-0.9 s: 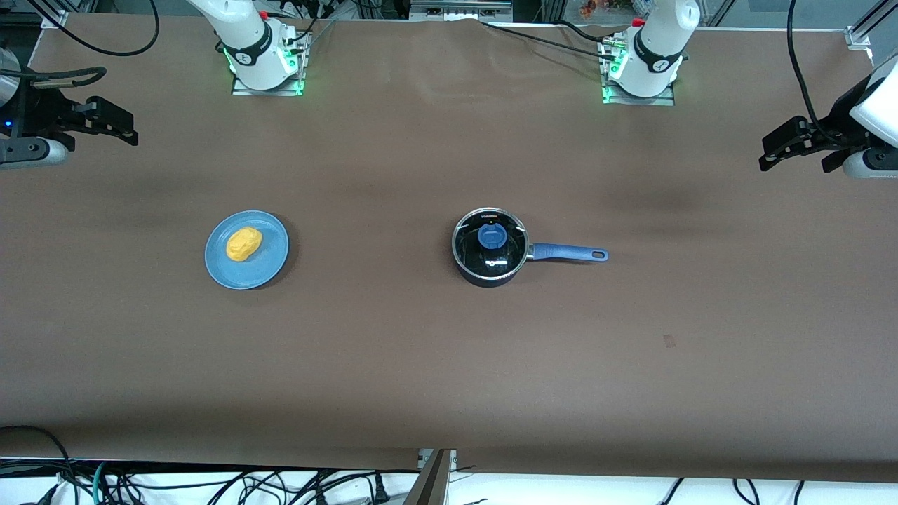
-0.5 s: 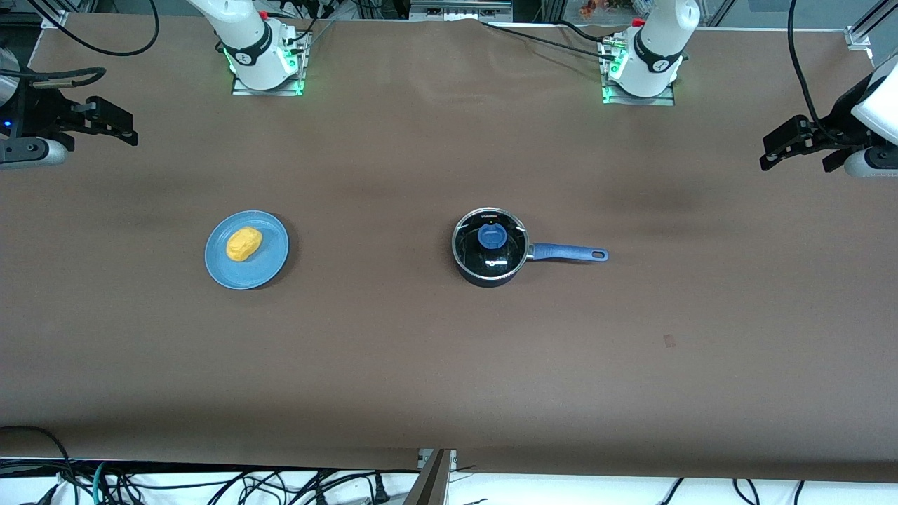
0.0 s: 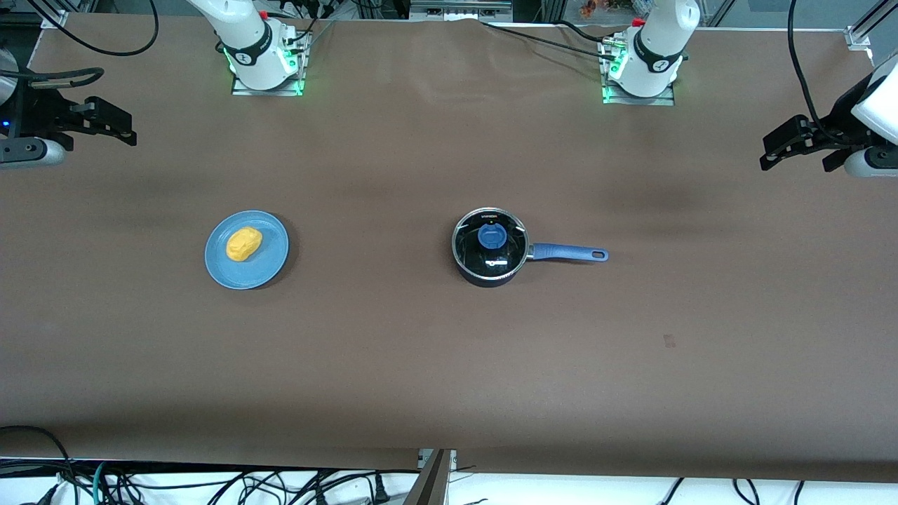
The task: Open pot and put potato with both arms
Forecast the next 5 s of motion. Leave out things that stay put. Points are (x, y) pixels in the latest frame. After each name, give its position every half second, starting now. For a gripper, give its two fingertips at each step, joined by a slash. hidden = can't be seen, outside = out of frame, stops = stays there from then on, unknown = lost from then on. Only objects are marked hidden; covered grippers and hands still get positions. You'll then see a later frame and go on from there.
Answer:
robot's left gripper: (764, 165)/(821, 165) (751, 164)/(809, 165) (750, 162)/(808, 164) (750, 162)/(808, 164) (749, 162)/(807, 164) (749, 162)/(807, 163) (735, 164)/(792, 164) (580, 201)/(629, 199) (490, 242)/(532, 239) (475, 241)/(515, 237) (472, 238)/(511, 234)
robot's right gripper: (75, 144)/(132, 140) (75, 144)/(132, 140) (75, 144)/(132, 140) (75, 144)/(132, 140) (76, 152)/(133, 148) (108, 185)/(159, 181) (148, 211)/(191, 213) (186, 223)/(221, 237) (206, 231)/(236, 250) (220, 234)/(249, 254) (227, 234)/(255, 252)

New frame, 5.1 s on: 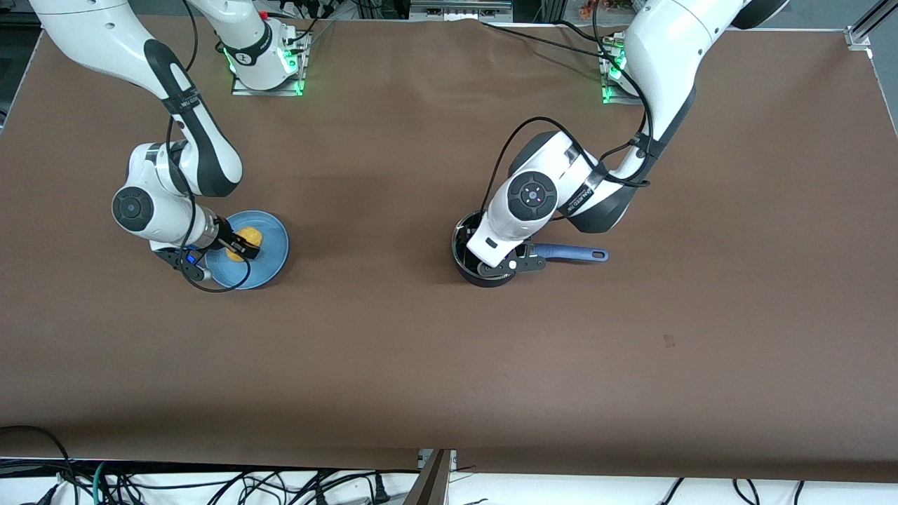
yellow potato: (244, 244) (244, 244) (271, 253) (316, 256) (386, 251) (456, 246) (491, 250) (499, 258) stops
glass lid with blue knob: (490, 243) (495, 243) (517, 244) (553, 248) (609, 259) (665, 270) (683, 278) stops
robot's left gripper: (473, 238)/(511, 234) (480, 238)/(505, 236) (488, 239)/(513, 236) (562, 239)/(590, 239) (674, 251)/(701, 257) (685, 261)/(709, 269) (679, 272)/(699, 278) (675, 272)/(706, 282) (720, 255)/(762, 266) (734, 192)/(790, 204) (707, 166)/(765, 177)
robot's right gripper: (230, 234)/(256, 252) (236, 238)/(254, 249) (248, 252)/(269, 259) (311, 243)/(335, 247) (422, 231)/(446, 236) (480, 236)/(503, 239) (477, 238)/(501, 240) (443, 240)/(482, 246) (303, 239)/(352, 239) (140, 210)/(197, 202) (114, 168)/(170, 164)

